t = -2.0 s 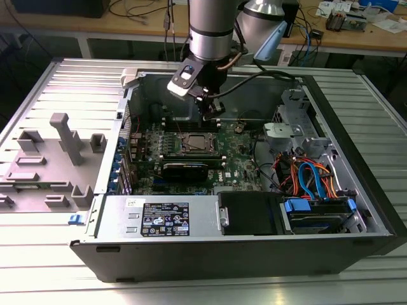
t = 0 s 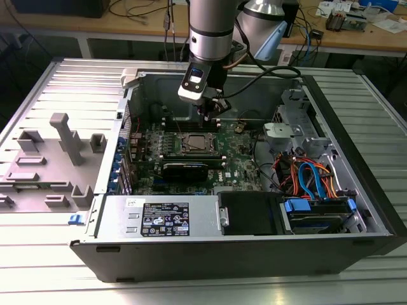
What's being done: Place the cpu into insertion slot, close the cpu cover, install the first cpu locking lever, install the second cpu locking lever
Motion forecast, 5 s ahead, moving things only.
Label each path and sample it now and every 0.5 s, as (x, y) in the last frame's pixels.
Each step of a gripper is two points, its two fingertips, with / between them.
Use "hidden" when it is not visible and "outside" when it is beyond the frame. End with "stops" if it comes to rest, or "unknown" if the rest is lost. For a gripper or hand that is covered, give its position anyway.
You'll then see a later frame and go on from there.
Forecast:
gripper: (204, 125)/(204, 125) (204, 125)/(204, 125) (204, 125)/(204, 125) (204, 125)/(204, 125) (199, 125)/(199, 125) (199, 125)/(199, 125) (197, 125)/(197, 125) (197, 125)/(196, 125) (197, 125)/(196, 125) (196, 125)/(196, 125) (192, 125)/(192, 125)

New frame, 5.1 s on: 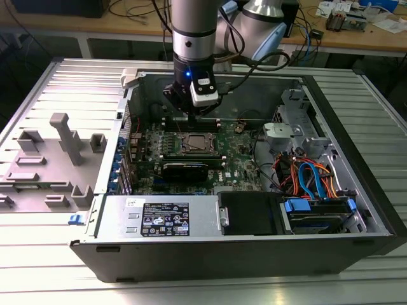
gripper: (192, 125)/(191, 125) (192, 125)/(191, 125) (191, 125)/(191, 124) (191, 124)/(191, 124) (188, 124)/(188, 124) (185, 124)/(184, 124) stops

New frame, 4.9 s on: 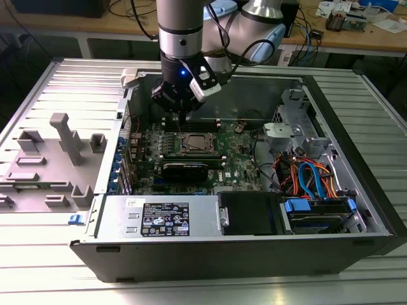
gripper: (182, 123)/(182, 123) (183, 123)/(182, 123) (182, 123)/(182, 123) (181, 123)/(181, 123) (178, 123)/(178, 123) (177, 123)/(177, 123) (176, 123)/(176, 123) (176, 123)/(176, 123) (176, 123)/(176, 123) (173, 123)/(172, 123) (169, 122)/(169, 122)

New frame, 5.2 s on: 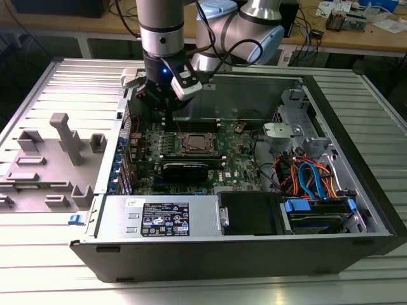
metal CPU locking lever: (177, 123) (177, 123) (177, 123) (177, 123) (179, 123) (181, 122) (184, 123) (189, 125) (193, 126) stops
gripper: (169, 121)/(169, 121) (168, 119)/(168, 119) (168, 117)/(168, 117) (168, 117)/(168, 117) (171, 116)/(171, 116) (176, 117)/(176, 117) (180, 118)/(180, 118) (183, 119)/(183, 119) (185, 119)/(185, 119) stops

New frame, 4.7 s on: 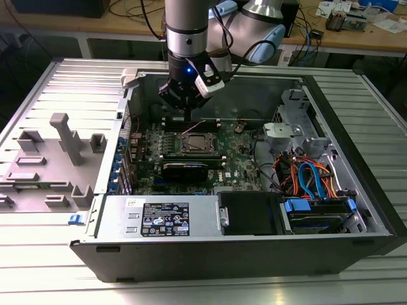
gripper: (187, 120)/(187, 120) (187, 120)/(187, 120) (187, 120)/(187, 120) (187, 119)/(187, 120) (188, 120)/(187, 120) (190, 121)/(190, 121) (192, 122)/(192, 122) stops

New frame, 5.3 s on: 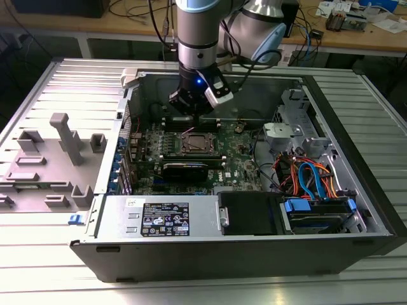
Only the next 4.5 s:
gripper: (196, 124)/(195, 124) (198, 125)/(198, 125) (200, 126)/(200, 126) (202, 127)/(201, 127) (203, 129)/(203, 129) stops

